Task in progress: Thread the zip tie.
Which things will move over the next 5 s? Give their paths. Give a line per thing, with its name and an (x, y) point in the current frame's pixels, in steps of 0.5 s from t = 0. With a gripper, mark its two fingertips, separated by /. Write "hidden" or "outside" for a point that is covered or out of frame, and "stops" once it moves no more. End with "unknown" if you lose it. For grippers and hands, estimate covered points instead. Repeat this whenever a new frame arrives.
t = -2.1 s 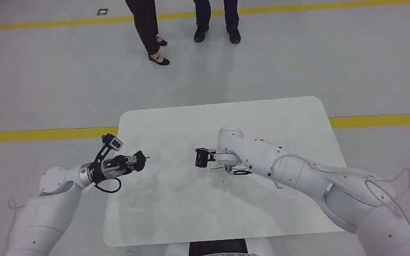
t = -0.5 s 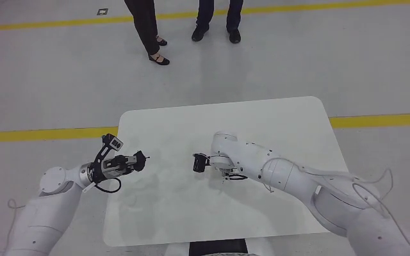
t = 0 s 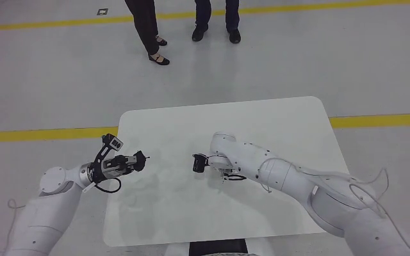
thin black zip tie: (221, 168) (221, 168) (223, 165) (224, 158) (220, 153) (215, 152) (218, 144) (219, 142) (218, 144) (216, 146) (215, 148)
robot's right gripper: (227, 173)/(228, 165) (228, 169)/(228, 168) (224, 163)/(224, 163) (228, 158)/(228, 158) (222, 154)/(222, 154) (214, 157)/(215, 157) (214, 145)/(215, 145) (216, 141)/(216, 141) (215, 143)/(215, 143) (212, 149)/(213, 149) (210, 146)/(211, 146)

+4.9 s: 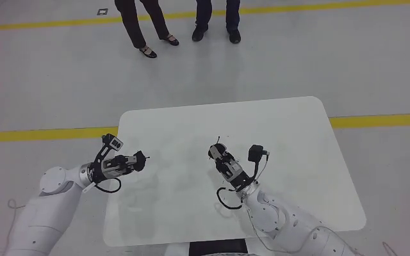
thin black zip tie: (215, 148) (203, 151) (195, 153) (190, 155) (185, 156) (183, 160) (184, 159) (185, 157) stops
small black eyelet piece: (147, 157) (159, 162) (168, 166) (175, 166) (181, 166) stops
robot's left gripper: (146, 158)/(146, 158) (158, 161)/(158, 161) (168, 166)/(168, 166) (180, 168)/(180, 168) (180, 167)/(180, 167) (180, 167)/(180, 167) (181, 166)/(181, 165) stops
robot's right gripper: (210, 146)/(211, 146) (199, 149)/(199, 149) (190, 152)/(190, 152) (183, 154)/(183, 154) (181, 153)/(181, 153) (179, 155)/(179, 155) (180, 153)/(180, 153) (182, 152)/(182, 152) stops

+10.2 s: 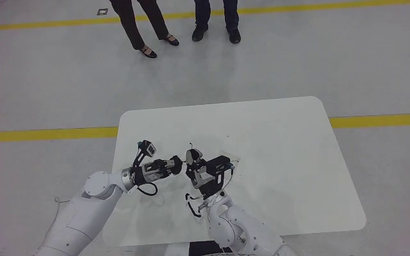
thin black zip tie: (189, 154) (189, 154) (187, 155) (188, 154) (187, 154) (188, 152) (185, 149) (182, 136) (188, 138) (186, 138) (184, 134)
small black eyelet piece: (183, 162) (183, 163) (183, 161) (183, 160) (183, 160) (183, 158) (179, 156) (179, 147) (184, 149) stops
robot's left gripper: (182, 162)/(182, 162) (182, 162)/(182, 162) (182, 160)/(182, 160) (182, 160)/(182, 160) (183, 160)/(183, 160) (181, 158)/(181, 158) (177, 155)/(177, 155) (177, 145)/(177, 145) (183, 149)/(183, 149) stops
robot's right gripper: (187, 151)/(187, 150) (187, 151)/(187, 151) (185, 152)/(185, 152) (186, 151)/(186, 151) (184, 152)/(186, 151) (172, 162)/(203, 148) (177, 178)/(208, 151) (180, 181)/(208, 150) (182, 178)/(208, 147) (182, 171)/(211, 141) (182, 169)/(211, 141)

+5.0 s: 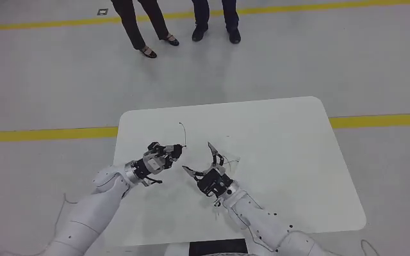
robot's right gripper: (182, 169)/(211, 141) (185, 154)/(194, 146) (184, 149)/(191, 143) (183, 148)/(190, 142) (186, 145)/(187, 144) (186, 146)/(187, 145) (184, 149)/(188, 145) (183, 149)/(187, 145) (185, 148)/(185, 147) (185, 149)/(185, 149) (180, 154)/(190, 145)

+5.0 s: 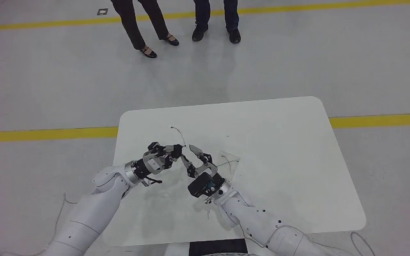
thin black zip tie: (182, 136) (184, 134) (185, 134) (187, 138) (188, 141) (188, 145) (188, 150) (188, 153) stops
robot's right gripper: (180, 154)/(190, 145) (182, 150)/(189, 145) (185, 147)/(186, 146) (185, 147)/(186, 146) (185, 147)/(186, 146) (186, 149)/(186, 148) (187, 151)/(187, 151) (188, 153)/(188, 152) stops

